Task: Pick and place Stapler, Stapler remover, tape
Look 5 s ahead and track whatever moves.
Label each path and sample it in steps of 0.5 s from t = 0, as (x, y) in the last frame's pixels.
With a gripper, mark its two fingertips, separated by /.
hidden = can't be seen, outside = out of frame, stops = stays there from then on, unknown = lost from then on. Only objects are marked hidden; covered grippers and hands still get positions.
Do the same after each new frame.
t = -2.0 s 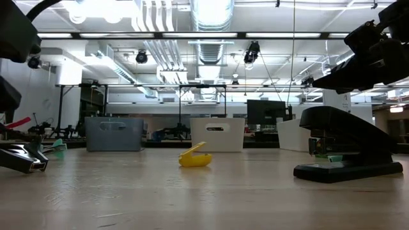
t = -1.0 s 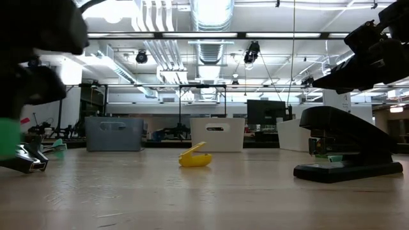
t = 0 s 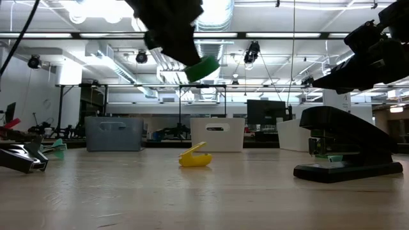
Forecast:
green tape roll: (202, 68) (212, 75) (213, 117) hidden hidden hidden hidden hidden hidden hidden hidden
robot's left gripper: (198, 68)/(200, 68) (204, 76)/(207, 76) (204, 117)/(207, 116) (211, 125)/(214, 124) (208, 128)/(213, 127) (202, 97)/(210, 94) (193, 53)/(197, 44) (200, 33)/(201, 21) (194, 56)/(196, 46) (132, 100)/(125, 91) (60, 125)/(42, 120)

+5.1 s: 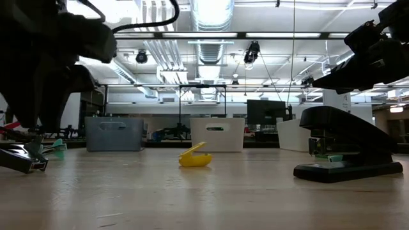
black and chrome staple remover: (21, 158) (21, 158) (23, 158) (42, 149) (106, 112) (128, 84) (130, 98) (122, 123) hidden hidden hidden
robot's left gripper: (52, 128)/(33, 124) (51, 140)/(32, 137) (43, 145)/(32, 144) (52, 139)/(52, 138) (111, 97)/(111, 97) (126, 66)/(126, 66) (125, 87)/(125, 87) (119, 115)/(120, 115) (115, 130)/(116, 131) (119, 109)/(123, 111) (106, 82)/(104, 77)

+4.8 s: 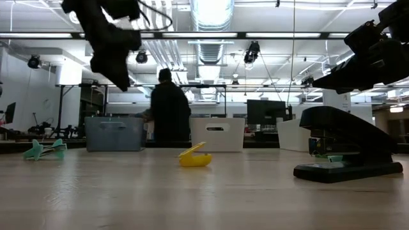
mint green staple remover: (45, 150) (45, 150) (45, 150) (45, 150) (45, 150) (46, 150) (50, 150) (67, 143) (107, 118) (125, 94) (116, 112)
robot's left gripper: (124, 88)/(127, 85) (77, 99)/(70, 96) (56, 133)/(49, 131) (63, 138)/(56, 137) (60, 140)/(55, 139) (62, 139)/(59, 139) (60, 145)/(58, 144) (74, 138)/(74, 138) (112, 108)/(111, 108) (128, 74)/(129, 74) (117, 100)/(117, 100)

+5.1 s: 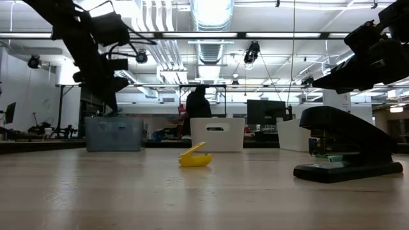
mint green staple remover: (113, 117) (116, 130) (119, 140) (121, 143) stops
robot's left gripper: (115, 105)/(115, 105) (117, 110)/(118, 110) (118, 116)/(120, 117) (139, 95)/(141, 94) (160, 74)/(160, 73) (161, 71)/(161, 71) (145, 67)/(145, 66) (129, 65)/(129, 65) (135, 60)/(133, 56) (153, 75)/(150, 65) (172, 88)/(170, 77)

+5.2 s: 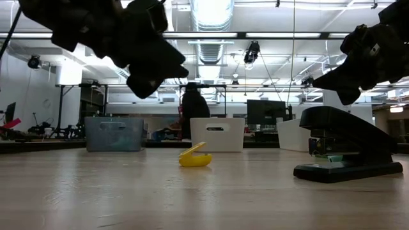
small yellow stapler: (195, 157) (195, 157) (195, 157) (195, 157) (199, 151) (209, 138) (227, 116) (248, 84) (264, 61) (266, 58) (269, 51)
robot's left gripper: (188, 74)/(186, 63) (190, 106)/(191, 98) (192, 143)/(195, 137) (192, 161)/(197, 161) (193, 161)/(194, 161) (206, 145)/(208, 143) (225, 122)/(229, 120) (250, 88)/(254, 83) (265, 62)/(269, 57) stops
robot's right gripper: (313, 85)/(313, 85) (315, 85)/(315, 85) (316, 88)/(316, 88) (316, 88)/(316, 88) (316, 88)/(316, 88) (317, 87)/(317, 87) (321, 75)/(321, 75) (321, 72)/(318, 76) (323, 68)/(315, 79) stops

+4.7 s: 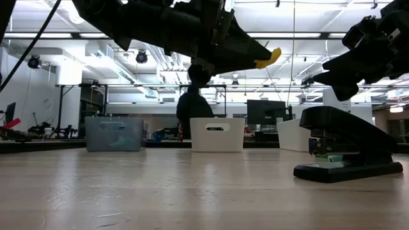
small yellow stapler: (267, 56) (270, 47) (274, 38) (277, 31) (276, 36) (275, 43) (274, 47) (275, 46) stops
robot's left gripper: (265, 63)/(269, 57) (269, 55)/(273, 49) (273, 45)/(277, 39) (276, 37)/(280, 31) (274, 44)/(278, 38) (272, 50)/(277, 44) stops
robot's right gripper: (323, 68)/(315, 79) (325, 67)/(316, 78) (324, 50)/(315, 61) (304, 47)/(296, 59) (288, 46)/(279, 58) (277, 40)/(269, 52) (278, 44)/(273, 51) (282, 47)/(276, 54) (282, 47)/(276, 53) (282, 43)/(276, 50) (279, 44)/(272, 53)

